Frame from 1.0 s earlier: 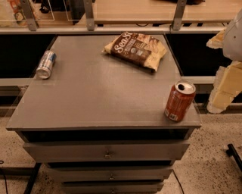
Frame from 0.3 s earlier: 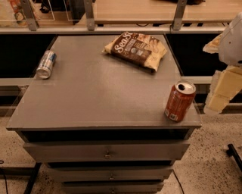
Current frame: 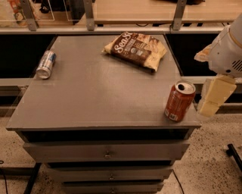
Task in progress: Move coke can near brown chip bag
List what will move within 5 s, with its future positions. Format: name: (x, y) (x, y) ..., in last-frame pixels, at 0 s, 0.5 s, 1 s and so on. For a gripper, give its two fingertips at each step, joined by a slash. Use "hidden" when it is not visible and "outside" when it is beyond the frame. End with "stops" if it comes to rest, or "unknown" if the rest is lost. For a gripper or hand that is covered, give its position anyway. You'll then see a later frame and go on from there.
red coke can: (180, 101) (180, 101) (180, 101) (179, 102) (179, 102) (178, 97) (172, 82) (167, 70) (161, 64) stops
robot gripper with yellow fingers: (201, 116)/(195, 58) (191, 122)/(186, 67) (184, 125)/(180, 72) (177, 115)/(176, 82) (176, 110)/(175, 84) (174, 103)/(174, 79) (168, 88)/(168, 66) (163, 75)/(162, 55) (157, 69)/(158, 49) stops

